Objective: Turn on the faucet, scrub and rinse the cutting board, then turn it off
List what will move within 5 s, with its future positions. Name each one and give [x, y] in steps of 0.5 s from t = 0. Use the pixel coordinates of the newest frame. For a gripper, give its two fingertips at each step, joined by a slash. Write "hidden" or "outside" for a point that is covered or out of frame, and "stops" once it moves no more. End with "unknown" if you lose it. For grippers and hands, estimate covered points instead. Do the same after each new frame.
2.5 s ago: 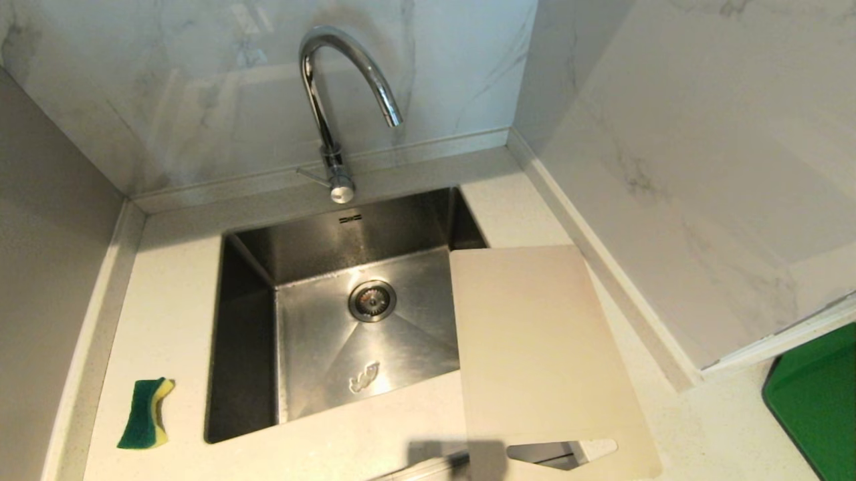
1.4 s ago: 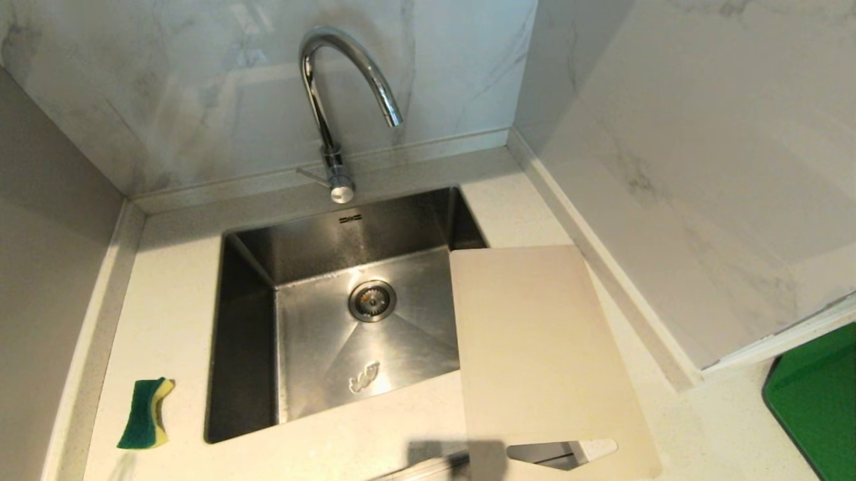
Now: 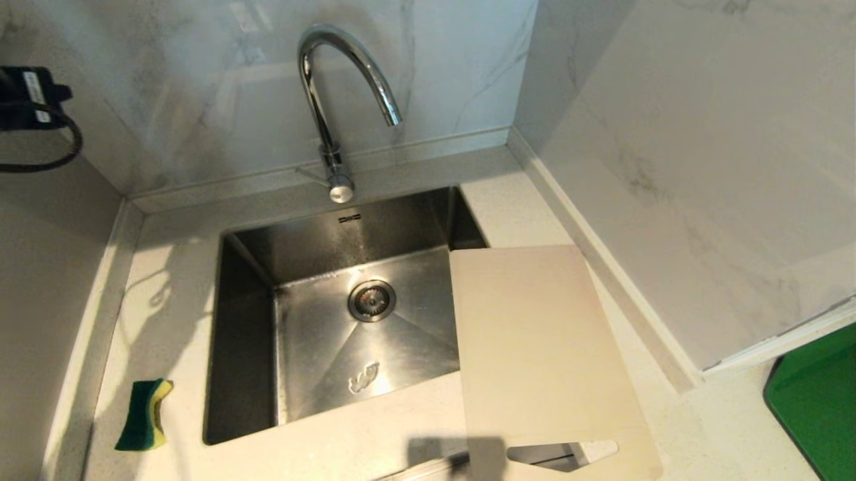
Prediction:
robot's left gripper: [64, 98]/[65, 98] [189, 151]/[190, 151] [233, 160]/[248, 159] [233, 148]/[275, 141] [246, 155]/[296, 137] [246, 176]/[298, 145] [266, 190]/[305, 145] [269, 199]/[306, 155] [283, 208]/[320, 168] [280, 212]/[317, 175] [279, 218]/[315, 182]

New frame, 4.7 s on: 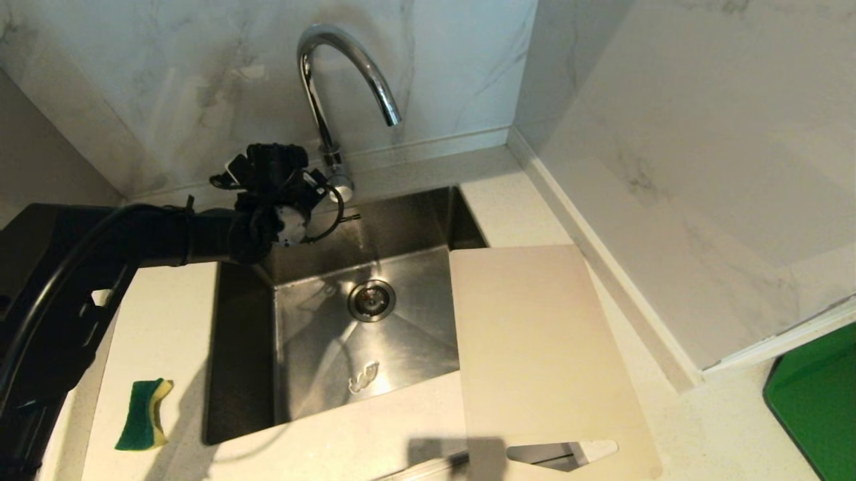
robot's left gripper: [277, 213]/[313, 175] [280, 219]/[316, 184] [281, 222]/[318, 187] [282, 226]/[320, 192] [282, 223]/[320, 188] [276, 189]/[316, 149] [233, 154]/[287, 115] [177, 176]/[213, 157] [132, 304]/[134, 304] [106, 391]/[145, 382] [99, 407]/[163, 392]

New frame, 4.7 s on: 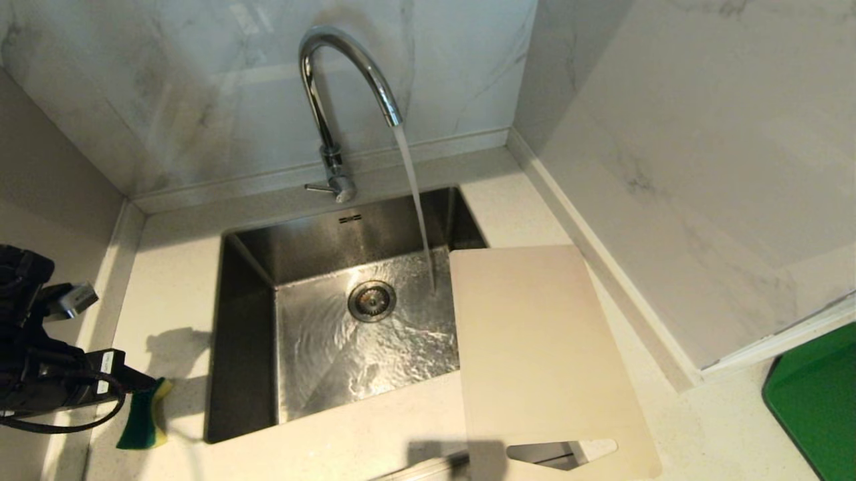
green and yellow sponge: [146, 414] [146, 414] [146, 414] [146, 414] [142, 411] [133, 379] [118, 336] [89, 281] [31, 222] [4, 228] [0, 255]
robot's left gripper: [100, 398]/[150, 387] [101, 410]/[168, 394] [103, 419]/[174, 399] [110, 427]/[171, 412] [142, 415]/[144, 414] [136, 385]/[137, 385] [118, 341]/[120, 340] [93, 288]/[94, 287] [32, 228]/[33, 227] outside outside

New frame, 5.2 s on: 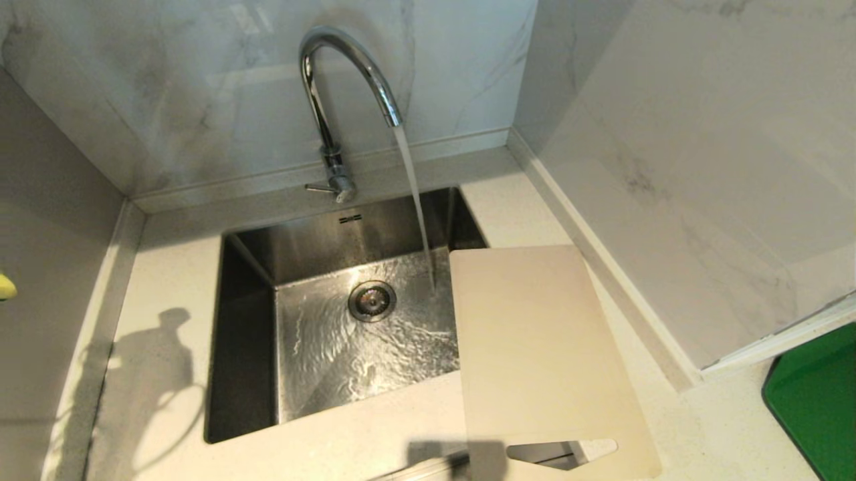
green and yellow sponge: [0, 267] [0, 300] [1, 323] [0, 397] [7, 444] [0, 480] hidden hidden hidden hidden hidden
robot's left gripper: outside outside outside outside [18, 470]/[20, 470] outside outside stops

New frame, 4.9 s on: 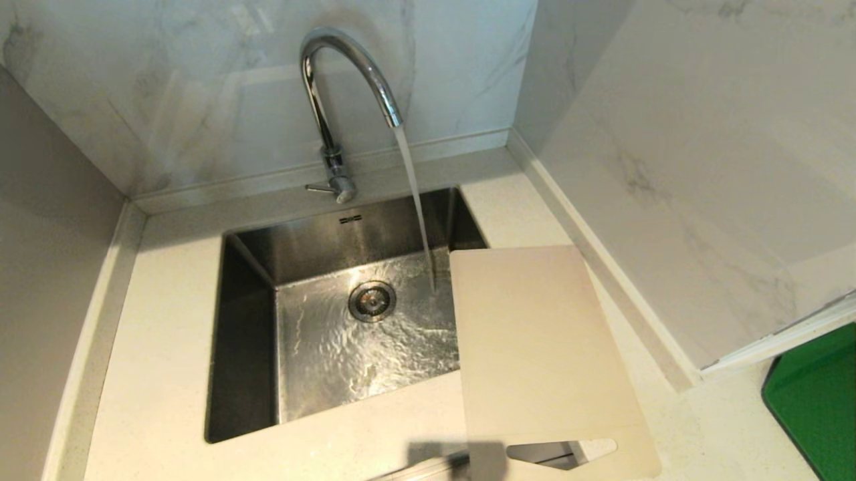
robot's right gripper: outside outside [795, 356]/[797, 355] [668, 388]/[679, 382] [602, 421]/[646, 394] [568, 463]/[621, 418] outside/[607, 441] outside/[591, 456] outside/[580, 458] outside/[583, 475] outside/[578, 473]

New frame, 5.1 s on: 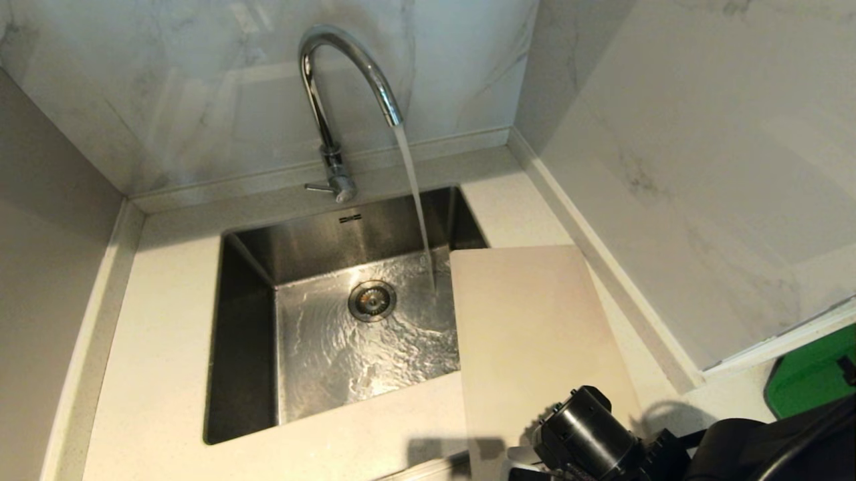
robot's right gripper: outside/[575, 468] outside/[576, 457] outside/[573, 441] outside/[575, 450] outside/[581, 452] outside/[581, 455] outside/[573, 459] outside/[573, 470] outside/[562, 477] outside/[557, 476] outside/[552, 480]

